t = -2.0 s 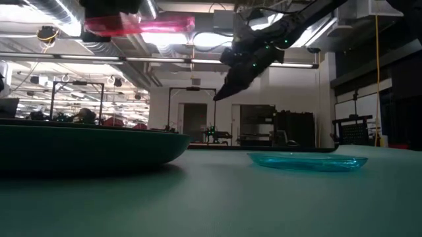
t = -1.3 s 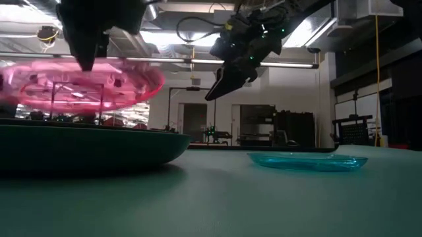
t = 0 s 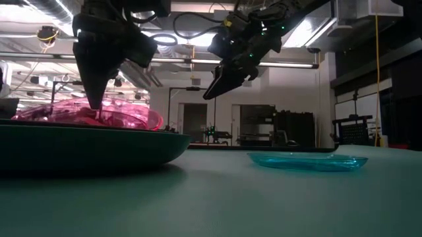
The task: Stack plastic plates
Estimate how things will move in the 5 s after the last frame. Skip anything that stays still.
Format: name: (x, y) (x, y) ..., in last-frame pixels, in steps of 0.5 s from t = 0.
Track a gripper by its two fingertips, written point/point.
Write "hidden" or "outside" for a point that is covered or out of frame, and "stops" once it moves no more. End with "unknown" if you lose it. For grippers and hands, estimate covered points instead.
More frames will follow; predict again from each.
translucent pink plastic plate: (86, 118) (78, 122) (73, 122) hidden hidden hidden hidden hidden hidden hidden hidden
robot's left gripper: (96, 109)/(96, 109) (87, 108)/(86, 105) (79, 107)/(78, 102) (75, 108)/(74, 105) (75, 84)/(74, 79) outside outside outside outside outside outside
robot's right gripper: (208, 98)/(205, 98) (208, 98)/(205, 98) (208, 99)/(205, 99) (208, 99)/(206, 99) (230, 91)/(226, 92) (231, 87)/(226, 88) (230, 80)/(223, 81) stops

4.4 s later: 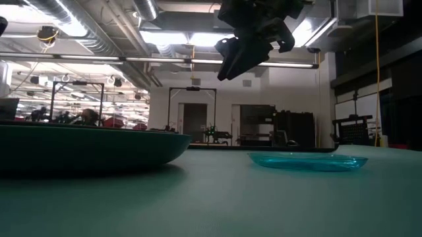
translucent blue plastic plate: hidden hidden hidden hidden hidden hidden (76, 30) (77, 78) (80, 115) (79, 116) (76, 120)
robot's left gripper: outside outside outside outside outside outside (66, 50)/(66, 50) (97, 93)/(97, 93) (94, 106)/(94, 106) stops

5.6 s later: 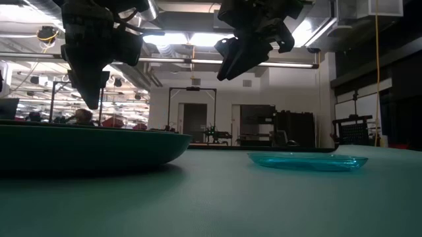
translucent blue plastic plate: (308, 162) (308, 162) (308, 162) (308, 162) (308, 162) (308, 162) (308, 162) (311, 162) (315, 162) (320, 161) (284, 132)
robot's left gripper: (95, 108)/(95, 104) (95, 108)/(95, 104) (96, 108)/(96, 105) (96, 108)/(97, 105) (98, 109)/(98, 106) (98, 109)/(98, 106) (98, 109)/(98, 106) (98, 109)/(98, 106) (98, 109)/(98, 106) (97, 106)/(97, 102) (95, 69)/(95, 64)
robot's right gripper: (228, 78)/(221, 79) (239, 84)/(231, 85) (258, 73)/(249, 75) (279, 104)/(268, 106) (278, 130)/(269, 130) (291, 149)/(282, 150) (296, 159)/(287, 160) (295, 160)/(287, 160) (295, 159)/(289, 160) (292, 159)/(292, 159) (271, 146)/(271, 146)

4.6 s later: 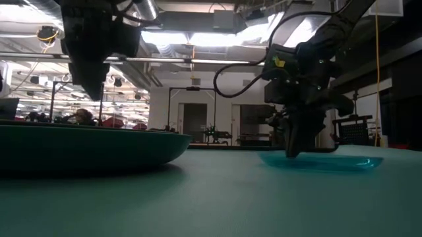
translucent blue plastic plate: (320, 161) (275, 124) (229, 87) (183, 38) (127, 34) (100, 68) (101, 71) (98, 77) (96, 87) (90, 101) (88, 108)
robot's left gripper: (97, 101)/(97, 97) (94, 60)/(94, 54) (97, 25)/(95, 19) outside outside (83, 5)/(79, 1) (88, 22)/(84, 18) (90, 23)/(85, 19) (99, 38)/(95, 34) stops
robot's right gripper: (291, 158)/(291, 158) (266, 142)/(266, 142) (228, 97)/(228, 97) (193, 39)/(193, 39) (150, 32)/(150, 32) (131, 59)/(131, 59) (131, 60)/(131, 60) (129, 62)/(129, 62) (131, 67)/(131, 67) (125, 85)/(125, 85) (124, 83)/(125, 86)

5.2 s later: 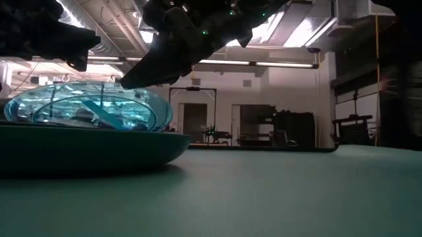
robot's left gripper: (99, 39)/(95, 35) (99, 40)/(95, 36) (99, 48)/(94, 45) stops
robot's right gripper: (124, 83)/(125, 86) (137, 89)/(138, 91) (162, 42)/(160, 45) (209, 1)/(206, 5) outside outside (332, 3)/(327, 3) (350, 17)/(345, 18) (340, 28)/(335, 30) (345, 38)/(338, 38) (349, 38)/(343, 38)

